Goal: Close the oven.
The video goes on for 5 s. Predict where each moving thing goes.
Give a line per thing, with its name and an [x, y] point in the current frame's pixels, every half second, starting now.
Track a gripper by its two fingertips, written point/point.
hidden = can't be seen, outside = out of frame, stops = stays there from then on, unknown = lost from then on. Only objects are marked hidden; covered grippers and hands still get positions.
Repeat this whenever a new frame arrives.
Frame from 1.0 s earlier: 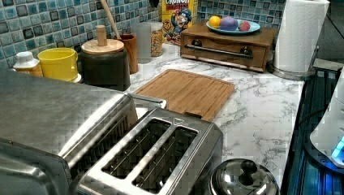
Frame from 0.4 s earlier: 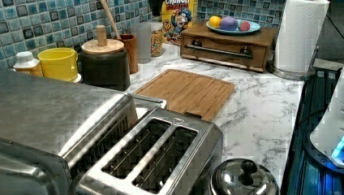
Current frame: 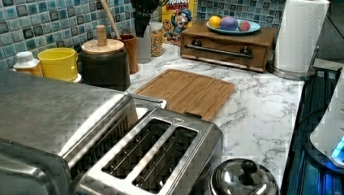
toaster oven door: [100, 110] [100, 110] [100, 110] [100, 110] [100, 110] [100, 110] [99, 109] [97, 106] [94, 103] [89, 100] [83, 100]
black robot gripper: [142, 38]/[139, 37] [141, 50]/[138, 49] [135, 64]/[132, 62] [135, 85]/[132, 83] [134, 99]/[130, 98] [131, 103]/[128, 102] [132, 103]/[128, 101] [130, 98]/[127, 97] [127, 91]/[124, 89] [120, 85]/[116, 83] [100, 85]/[96, 83]

